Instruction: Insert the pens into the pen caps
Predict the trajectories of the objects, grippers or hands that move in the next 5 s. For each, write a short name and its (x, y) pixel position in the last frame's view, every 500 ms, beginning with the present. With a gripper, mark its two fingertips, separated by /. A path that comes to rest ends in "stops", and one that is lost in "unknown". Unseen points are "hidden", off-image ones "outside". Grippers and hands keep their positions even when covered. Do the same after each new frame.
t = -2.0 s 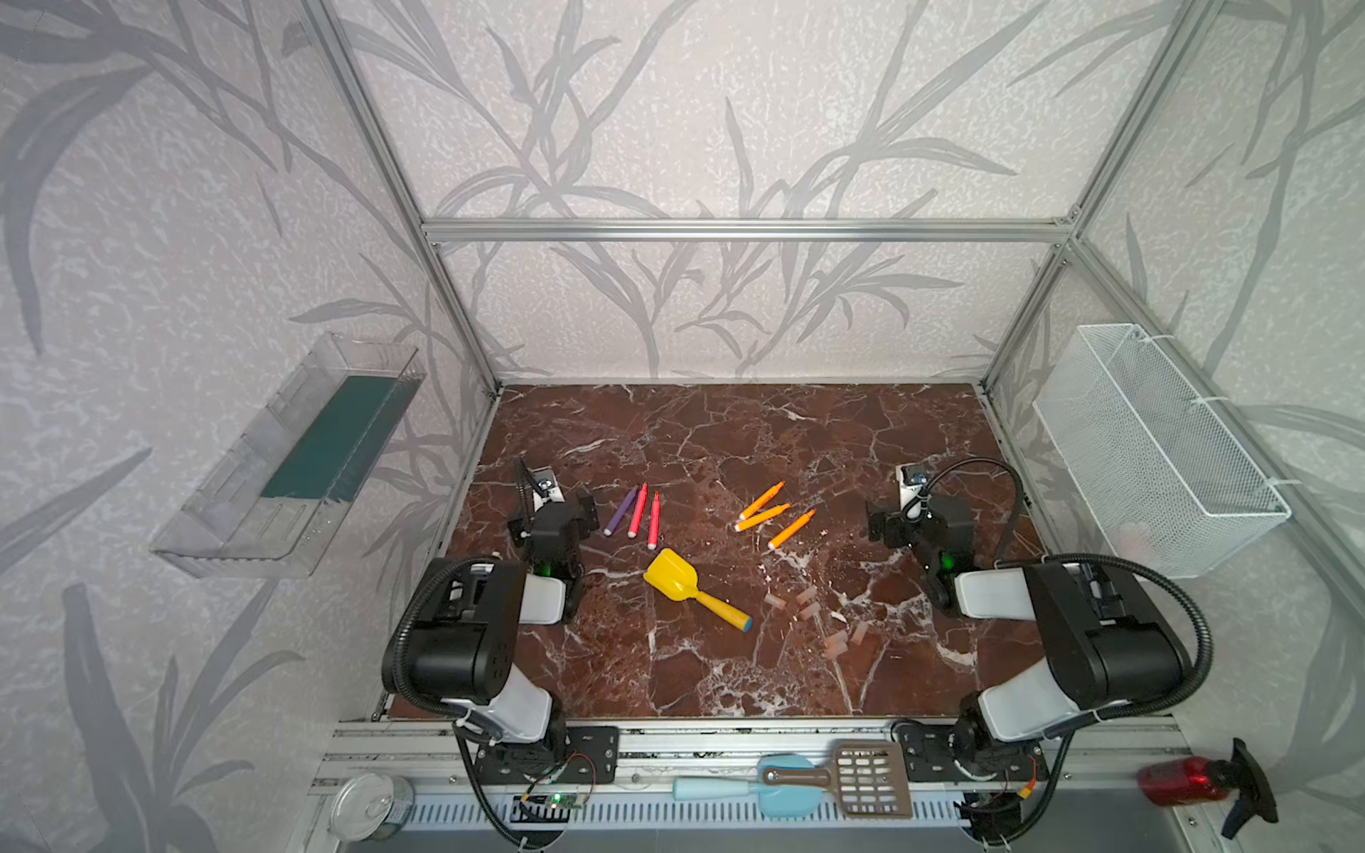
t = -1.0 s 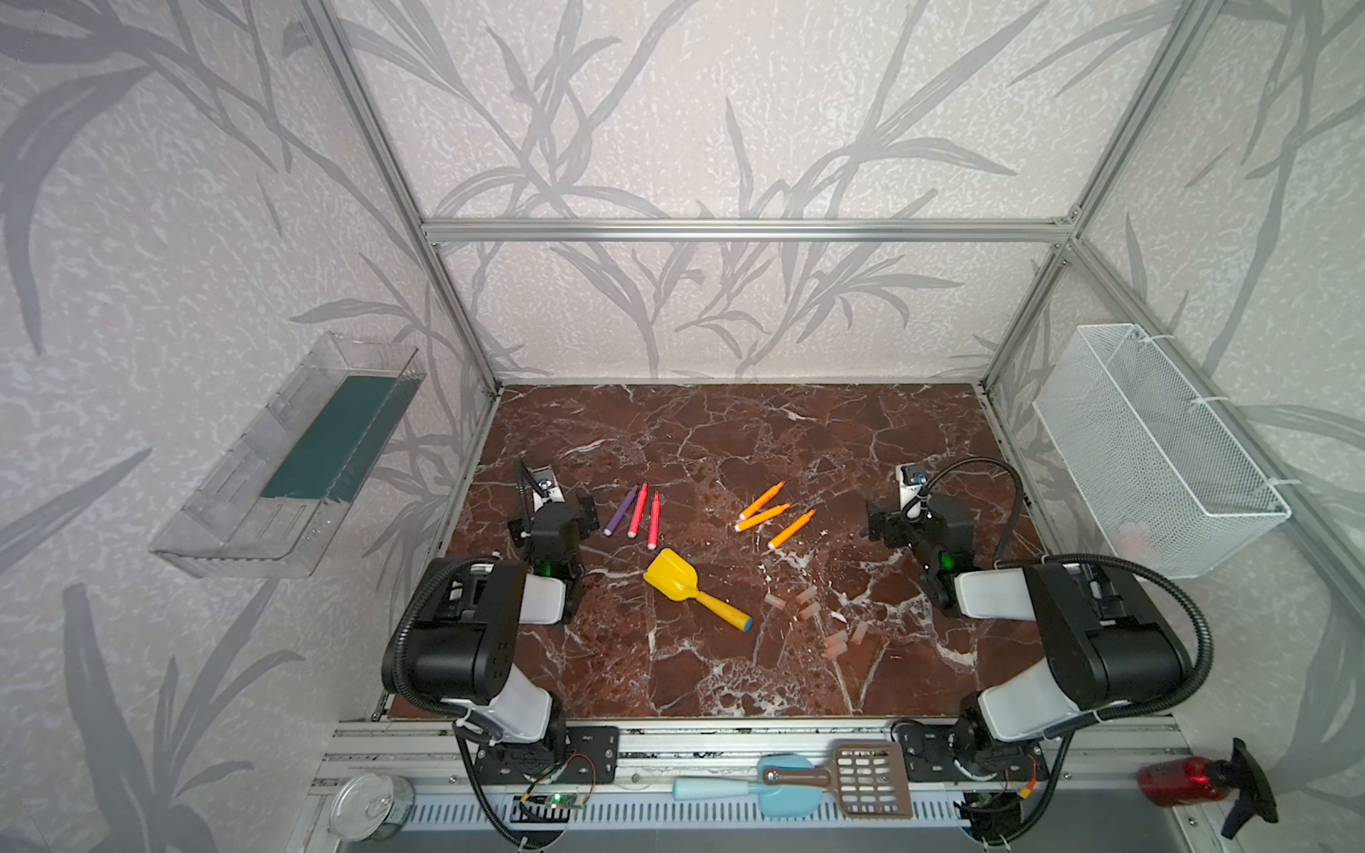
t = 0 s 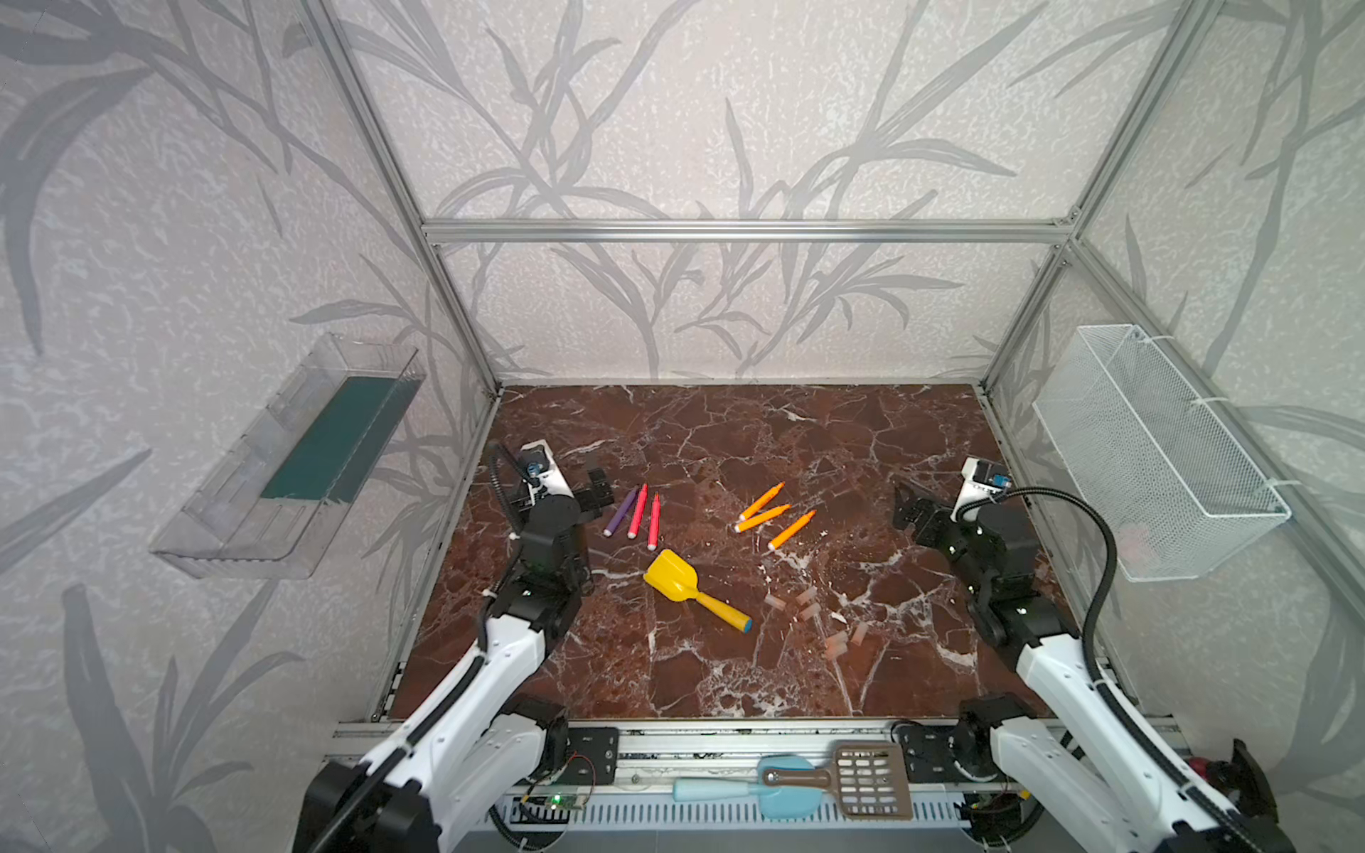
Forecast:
robot's left gripper: (528, 474)/(586, 456) (511, 513)/(565, 491) (542, 551)/(593, 521) (552, 533)/(604, 510) (647, 523)/(684, 522) (737, 516)/(766, 527) (764, 518)/(783, 525) (768, 528)/(791, 538) (778, 540)/(793, 547) (777, 541)/(781, 543) (743, 507)/(748, 508)
robot's right gripper: (897, 484)/(947, 497) (888, 494)/(928, 512) (889, 507)/(929, 525) (902, 514)/(949, 537) stops

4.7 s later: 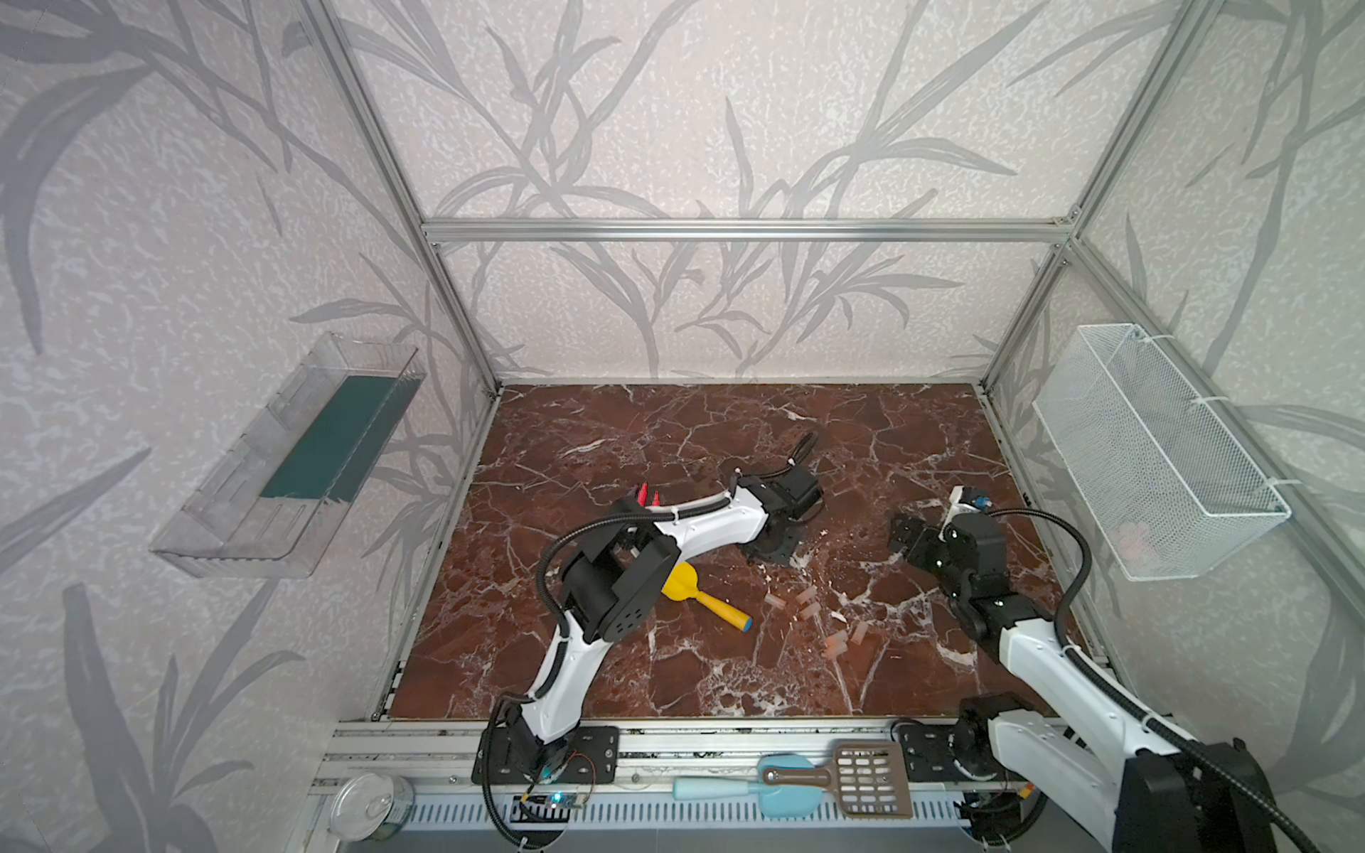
orange pen: hidden hidden hidden (716, 504) (734, 505) (749, 521) (759, 533) (765, 532) (764, 537) (764, 539) (741, 525)
robot's left gripper: (764, 547)/(767, 549) (729, 495)/(734, 496) (707, 524)/(712, 526) (697, 520)/(701, 522) (726, 531)/(729, 533) (745, 540)/(749, 543) (755, 550)/(758, 553) (761, 553)/(764, 556) (753, 544)/(770, 557) (754, 545)/(771, 558) (754, 544)/(758, 547)
robot's right gripper: (895, 516)/(943, 536) (893, 514)/(940, 533) (778, 487)/(824, 479) (768, 512)/(810, 502) (755, 518)/(794, 509) (759, 509)/(789, 503) (758, 512)/(785, 509) (760, 510)/(767, 509) (757, 519)/(763, 519) (755, 521)/(761, 522) (750, 524)/(771, 526)

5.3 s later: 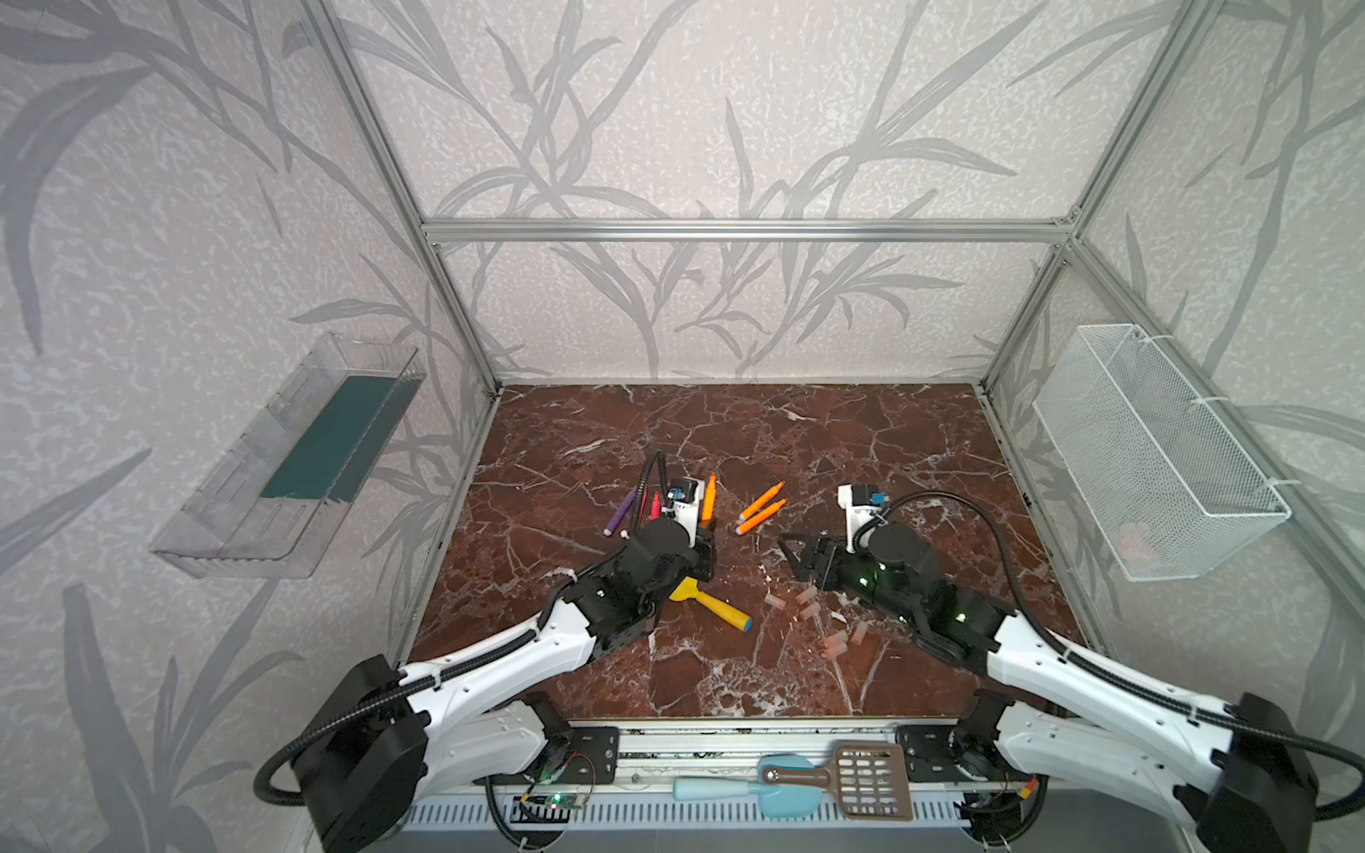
orange pen: (708, 505) (691, 507) (686, 508) (687, 509) (689, 510) (696, 510) (702, 510) (720, 514) (733, 522) stops
translucent pink pen cap: (860, 633) hidden hidden hidden hidden hidden hidden hidden (813, 503) (778, 486) (757, 481)
robot's left gripper: (707, 520)/(712, 522) (684, 519)/(690, 520) (689, 524)/(694, 525) (689, 524)/(694, 525) (690, 524)/(695, 525) (692, 525)/(697, 526) (702, 524)/(707, 526) (726, 530)/(731, 532) (738, 538)/(743, 541) stops
robot's right gripper: (780, 538)/(815, 540) (839, 593)/(877, 596) (844, 612)/(868, 613) (851, 616)/(871, 617) (850, 629)/(871, 630) (852, 627)/(862, 627) (856, 618)/(864, 619) (851, 547)/(858, 548) (810, 498)/(817, 498) (778, 485)/(785, 486) (756, 479)/(762, 480)

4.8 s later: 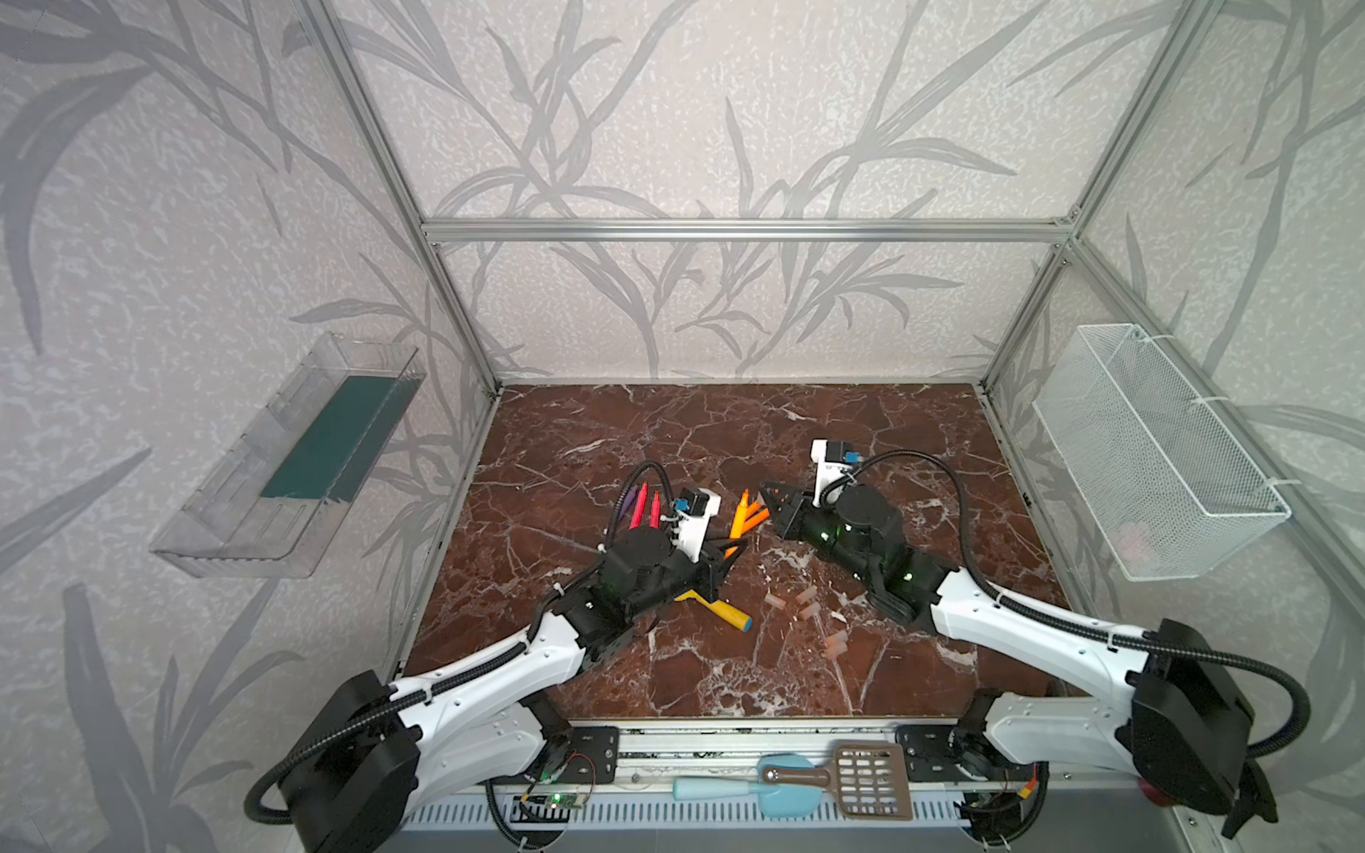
orange pen: (738, 525) (738, 527) (738, 527) (738, 529) (740, 542) (738, 543) (737, 536) (736, 531) (739, 538) (744, 546) (750, 554)
translucent pink pen cap: (761, 486) (751, 473) (747, 482) (744, 493) (751, 505) (750, 505) (747, 499) (744, 496) (749, 505) (754, 514) (766, 522)
robot's right gripper: (761, 483)/(767, 484) (752, 459)/(758, 460) (747, 469)/(753, 470) (743, 485)/(748, 486) (747, 503)/(752, 503) (739, 520)/(749, 518) (748, 540)/(766, 537) (728, 487)/(753, 483) (727, 476)/(741, 475) (737, 495)/(742, 494) (758, 508)/(763, 508)

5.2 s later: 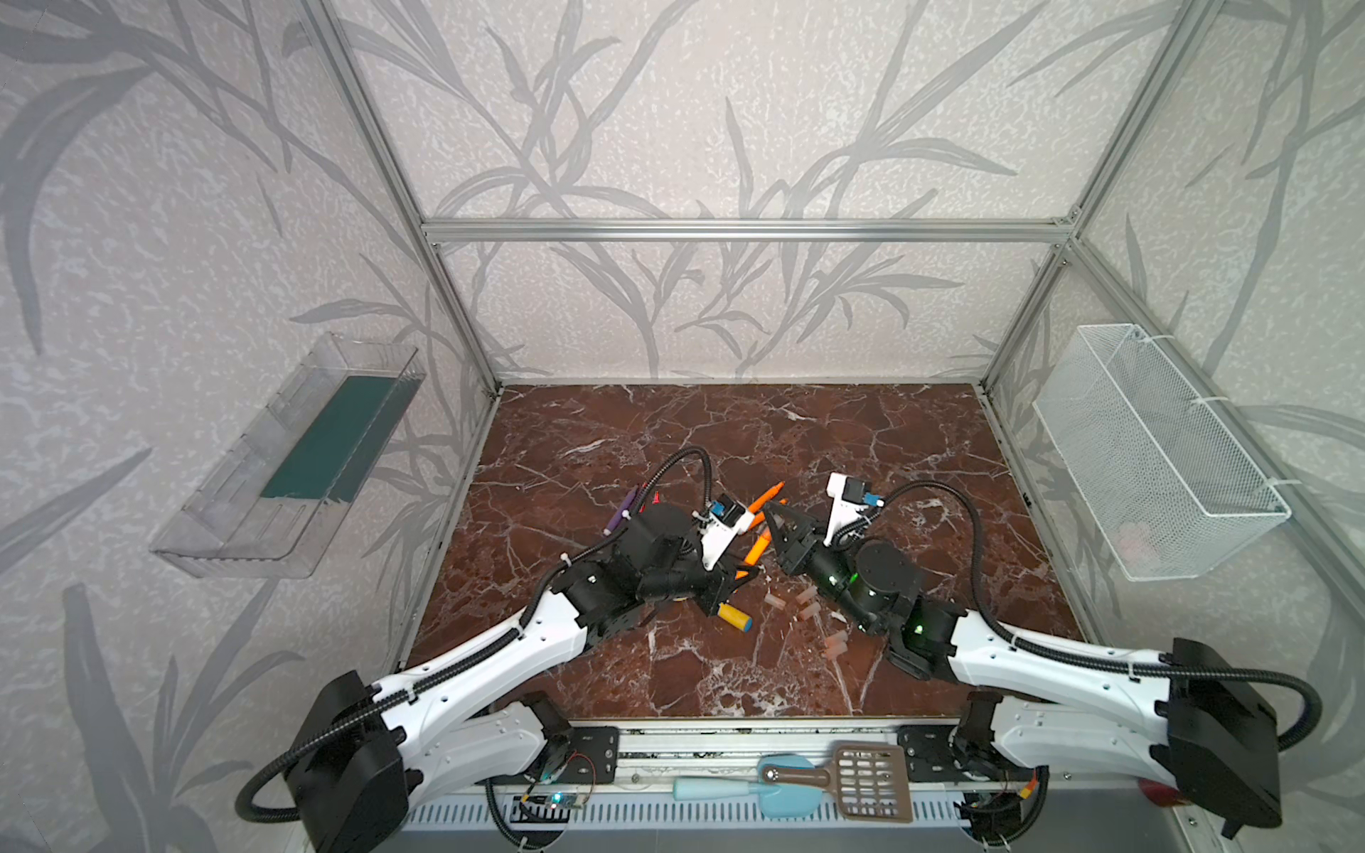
orange pen: (753, 557) (719, 490) (710, 505) hidden hidden hidden hidden hidden hidden hidden hidden
translucent pink pen cap: (772, 525) (723, 466) (712, 486) hidden hidden hidden hidden hidden hidden hidden hidden
robot's left gripper: (748, 558)/(752, 562) (712, 518)/(717, 520) (710, 522)/(715, 523) (697, 525)/(703, 526) (695, 515)/(705, 516) (692, 501)/(711, 504) (720, 492)/(742, 500) (756, 513)/(775, 523) (752, 511)/(771, 522) (748, 525)/(766, 535) (745, 527)/(761, 536)
robot's right gripper: (761, 512)/(766, 512) (792, 527)/(827, 526) (915, 513)/(962, 533) (910, 519)/(957, 540) stops

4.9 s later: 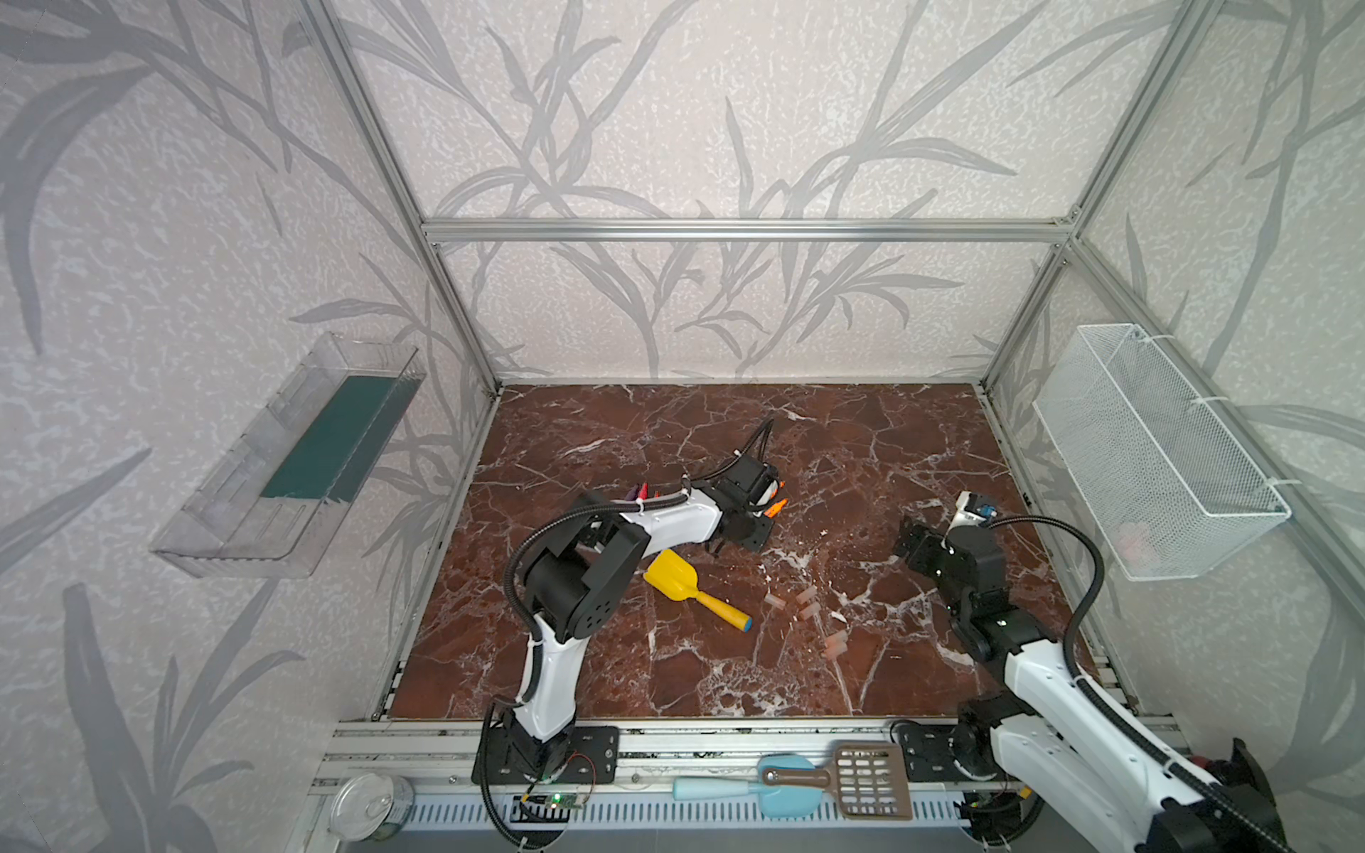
orange pen: (761, 516) hidden hidden hidden (750, 490) (733, 508) (744, 499) (754, 511) (759, 522) (753, 518) (742, 510)
robot's left gripper: (747, 527)/(763, 536) (743, 528)/(759, 538) (756, 528)/(764, 534) (757, 526)/(760, 528) (739, 505)/(742, 506) (733, 525)/(736, 527) (738, 522)/(741, 524) (754, 535)/(757, 537) stops
robot's right gripper: (905, 518)/(951, 537) (905, 518)/(951, 536) (905, 518)/(951, 537) (905, 518)/(952, 537) (889, 519)/(931, 535) (781, 502)/(814, 502) (750, 502)/(779, 501) (746, 500)/(766, 498) (748, 502)/(755, 501) stops

